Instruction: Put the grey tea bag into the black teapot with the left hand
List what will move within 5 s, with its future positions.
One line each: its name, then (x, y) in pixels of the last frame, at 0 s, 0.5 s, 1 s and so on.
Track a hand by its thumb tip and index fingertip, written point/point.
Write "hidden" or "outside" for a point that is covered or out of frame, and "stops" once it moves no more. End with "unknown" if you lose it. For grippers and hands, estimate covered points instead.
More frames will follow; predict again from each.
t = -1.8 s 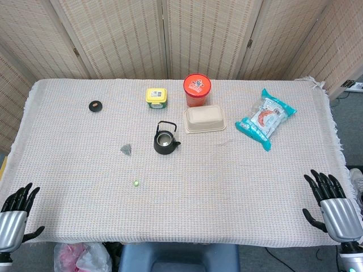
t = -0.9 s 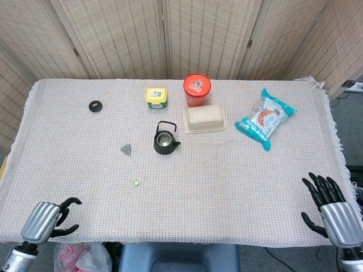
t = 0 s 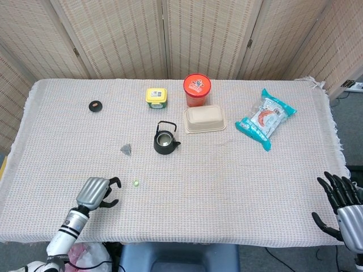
grey tea bag: (126, 150) (126, 150) (126, 150) (126, 150) (126, 150) (126, 150) (126, 150) (126, 150) (126, 150) (127, 155) (138, 171)
left robot hand: (118, 201)/(120, 187) (123, 194)/(126, 183) (132, 190)/(135, 180) (135, 187)/(137, 178) (135, 187)/(137, 178) (136, 188)/(138, 179) (137, 186)/(137, 181) (134, 185)/(133, 182) (128, 177)/(128, 174) (124, 165)/(125, 160) (129, 144)/(133, 135)
right robot hand: (313, 213)/(318, 178) (313, 213)/(318, 178) (314, 212)/(319, 178) (315, 213)/(320, 178) (315, 214)/(320, 180) (315, 215)/(321, 181) (315, 215)/(321, 180) (314, 214)/(319, 180) (315, 214)/(320, 179) (317, 212)/(323, 178) (320, 209)/(327, 173)

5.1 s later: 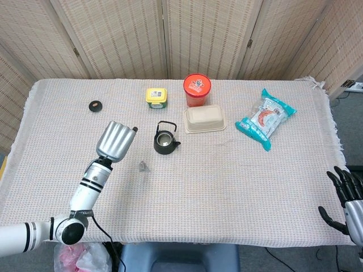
grey tea bag: (143, 167) (141, 146) hidden (161, 146) (163, 141) hidden hidden (163, 139) stops
left robot hand: (131, 140)/(135, 132) (146, 126)/(150, 119) (155, 123)/(158, 116) (164, 121)/(167, 114) (169, 125)/(172, 119) (171, 133)/(174, 128) (176, 143)/(179, 137) (185, 154)/(191, 143) (174, 164)/(184, 145) (152, 169)/(158, 147) (153, 165)/(164, 141)
right robot hand: (320, 207)/(327, 172) (319, 202)/(327, 167) (324, 199)/(334, 164) (329, 197)/(340, 162) (331, 197)/(343, 161) (331, 196)/(343, 161) (330, 197)/(341, 162) (333, 200)/(346, 164) (332, 204)/(343, 168) (328, 203)/(339, 167) (328, 200)/(337, 165)

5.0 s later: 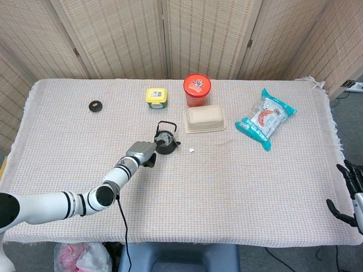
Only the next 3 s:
left robot hand: (153, 165)/(164, 141) (155, 164)/(166, 140) (154, 162)/(165, 140) (153, 164)/(165, 142) (155, 163)/(166, 141) (116, 174)/(123, 141) (42, 211)/(30, 176)
right robot hand: (328, 200)/(337, 165) (329, 199)/(340, 164) (329, 198)/(340, 163) (328, 197)/(338, 162) (326, 200)/(336, 165) (322, 204)/(328, 169) (309, 205)/(310, 171)

